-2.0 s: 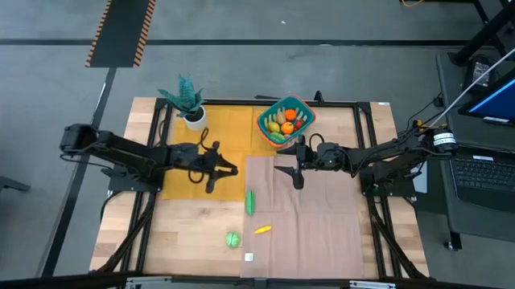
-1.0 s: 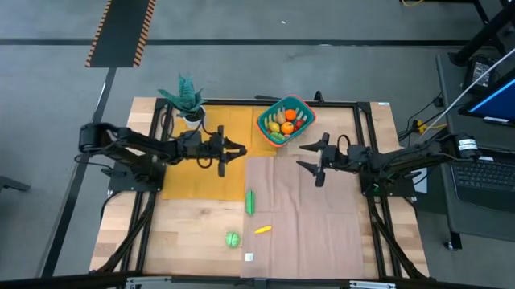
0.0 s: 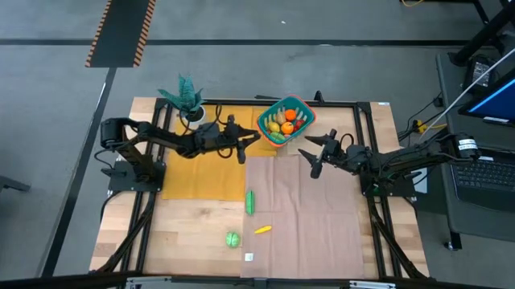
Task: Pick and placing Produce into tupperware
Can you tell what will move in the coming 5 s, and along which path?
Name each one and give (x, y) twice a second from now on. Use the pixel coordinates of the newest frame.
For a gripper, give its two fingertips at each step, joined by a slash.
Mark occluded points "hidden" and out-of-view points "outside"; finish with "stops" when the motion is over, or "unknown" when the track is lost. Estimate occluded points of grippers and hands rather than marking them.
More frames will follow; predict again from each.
small dark eggplant: (257, 136) (265, 128) (265, 125) (269, 123) (274, 121) (273, 119) (274, 124) (275, 127) stops
robot's left gripper: (258, 133)/(260, 137) (266, 125)/(267, 129) (265, 121)/(267, 125) (269, 120)/(271, 124) (276, 120)/(277, 124) (275, 117)/(276, 120) (276, 122)/(277, 125) (277, 125)/(278, 128) (276, 124)/(277, 129) (277, 120)/(279, 127) (265, 125)/(266, 133)

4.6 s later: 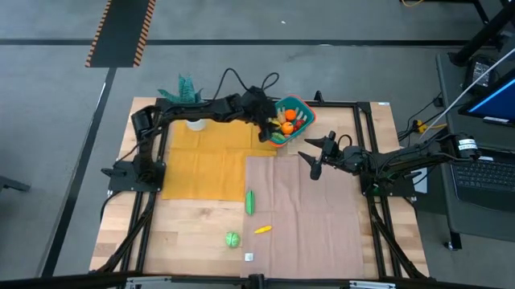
robot's left gripper: (277, 119)/(279, 126) (260, 128)/(261, 136) (240, 151)/(241, 157) (239, 159)/(240, 164) (240, 160)/(240, 172) (239, 163)/(239, 183) (232, 192)/(227, 213) (221, 220)/(214, 243) (220, 234)/(218, 257) (226, 232)/(226, 253) (229, 234)/(229, 255)
robot's right gripper: (298, 152)/(304, 140) (298, 155)/(303, 142) (297, 163)/(300, 149) (297, 163)/(300, 149) (297, 163)/(300, 149) (297, 163)/(300, 149) (297, 167)/(299, 153) (297, 170)/(299, 157) (299, 187)/(297, 174) (302, 196)/(299, 182) (302, 196)/(299, 183)

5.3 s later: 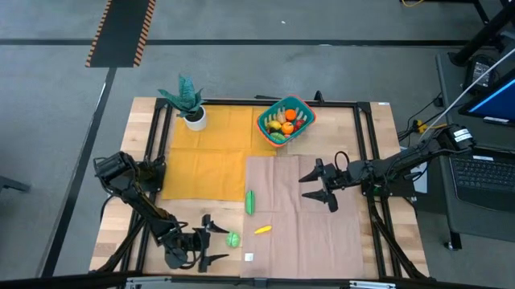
green toy cabbage: (233, 239) (233, 239) (233, 239) (233, 239) (233, 237) (233, 235) (233, 234) (233, 234) (233, 230) (233, 233) (237, 229)
robot's left gripper: (230, 233)/(229, 254) (230, 233)/(229, 254) (231, 227)/(232, 248) (234, 227)/(234, 247) (234, 227)/(234, 246) (236, 224)/(237, 242) (237, 223)/(238, 242) (237, 223)/(239, 241) (238, 225)/(239, 237) (238, 225)/(239, 237) (242, 226)/(242, 239)

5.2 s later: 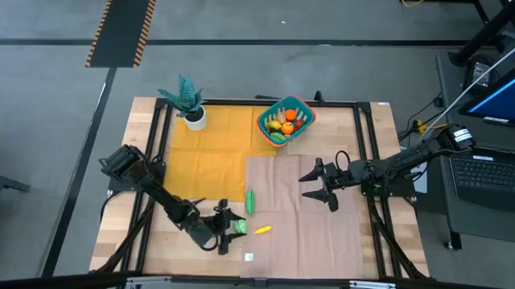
green toy cabbage: (240, 226) (251, 210) (260, 196) (269, 183) (273, 176) stops
robot's left gripper: (246, 221)/(246, 233) (258, 205)/(258, 218) (266, 188)/(266, 200) (276, 178)/(275, 190) (281, 171)/(279, 183) (279, 173)/(277, 185) stops
robot's right gripper: (302, 195)/(299, 182) (301, 189)/(298, 179) (298, 183)/(299, 178) (298, 180)/(297, 174) (285, 180)/(285, 174) (277, 180)/(277, 174) (276, 182)/(276, 176) (276, 183)/(276, 177) (276, 182)/(276, 176) (267, 183)/(267, 176) (266, 182)/(266, 177)

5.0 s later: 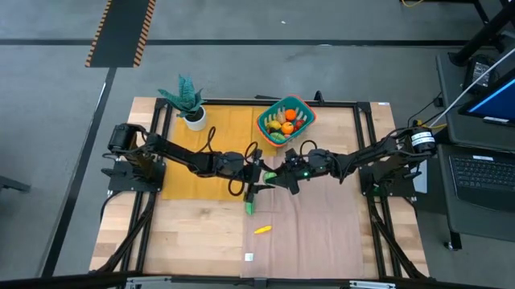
green toy cabbage: (270, 178) (270, 178) (270, 179) (272, 171) (274, 159) (276, 146) (279, 137) (281, 129) (284, 121) stops
robot's left gripper: (277, 173)/(275, 186) (277, 172)/(275, 186) (277, 174)/(274, 189) (271, 170)/(269, 184) (254, 161)/(253, 176) (240, 152)/(241, 166) (240, 149)/(242, 163) (239, 145)/(242, 158) stops
robot's right gripper: (266, 182)/(266, 177) (266, 183)/(266, 177) (267, 184)/(266, 179) (267, 180)/(266, 175) (268, 171)/(267, 166) (272, 148)/(272, 144) (275, 136)/(275, 129) (277, 127)/(281, 119) (279, 122)/(285, 115) (273, 123)/(277, 115) (279, 124)/(284, 116)

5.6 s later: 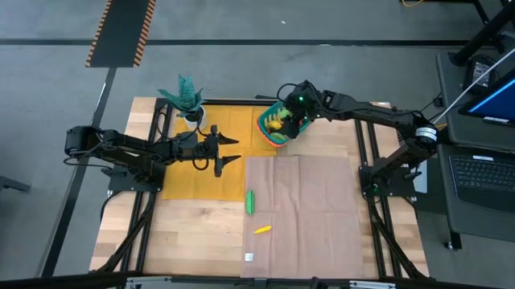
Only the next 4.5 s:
green toy cabbage: (285, 116) (285, 117) (281, 121) (280, 125) (280, 127) stops
robot's left gripper: (239, 143)/(241, 156) (239, 143)/(241, 156) (239, 143)/(241, 156) (239, 143)/(241, 156) (239, 143)/(241, 156) (240, 143)/(241, 156) (240, 143)/(241, 156) (241, 153)/(241, 167) (235, 160)/(239, 174) (236, 183)/(242, 196)
robot's right gripper: (282, 120)/(286, 113) (282, 122)/(286, 115) (277, 125)/(280, 119) (276, 127)/(280, 121) (273, 129)/(281, 117) (277, 127)/(285, 113) (282, 152)/(287, 135) (282, 166)/(284, 148) stops

